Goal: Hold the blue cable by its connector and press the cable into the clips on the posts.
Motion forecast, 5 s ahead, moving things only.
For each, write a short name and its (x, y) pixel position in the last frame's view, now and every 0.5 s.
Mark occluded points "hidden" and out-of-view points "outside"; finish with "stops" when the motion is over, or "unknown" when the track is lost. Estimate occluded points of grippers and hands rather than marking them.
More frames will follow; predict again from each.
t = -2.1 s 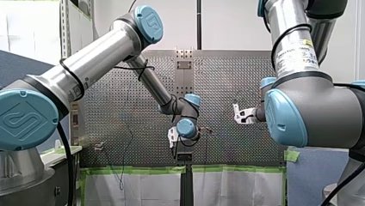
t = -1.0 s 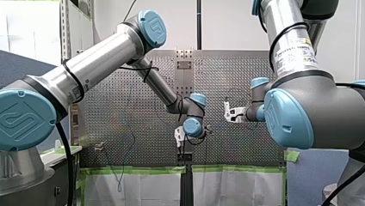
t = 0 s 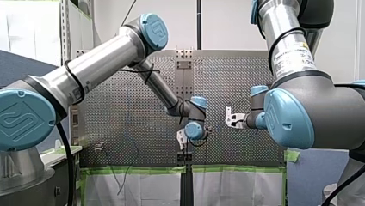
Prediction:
robot's left gripper: (205, 133) (204, 134) (205, 134) (205, 131) (204, 132) (202, 131) (202, 131) (201, 127) (198, 129) (196, 131) (197, 124)

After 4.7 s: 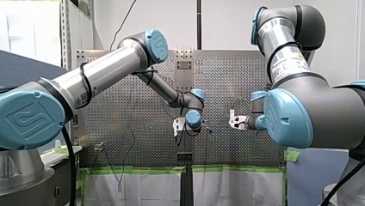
robot's left gripper: (197, 127) (196, 128) (207, 133) (210, 129) (207, 130) (207, 130) (206, 130) (215, 121) (208, 113) (202, 107) (196, 100)

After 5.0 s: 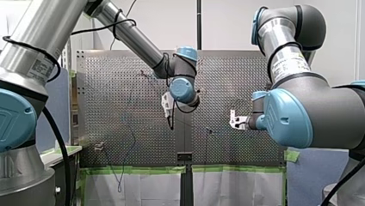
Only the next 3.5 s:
robot's left gripper: (196, 100) (189, 93) (182, 86) (179, 74) stops
robot's right gripper: (237, 124) (238, 125) (239, 121) (240, 112) (238, 103) stops

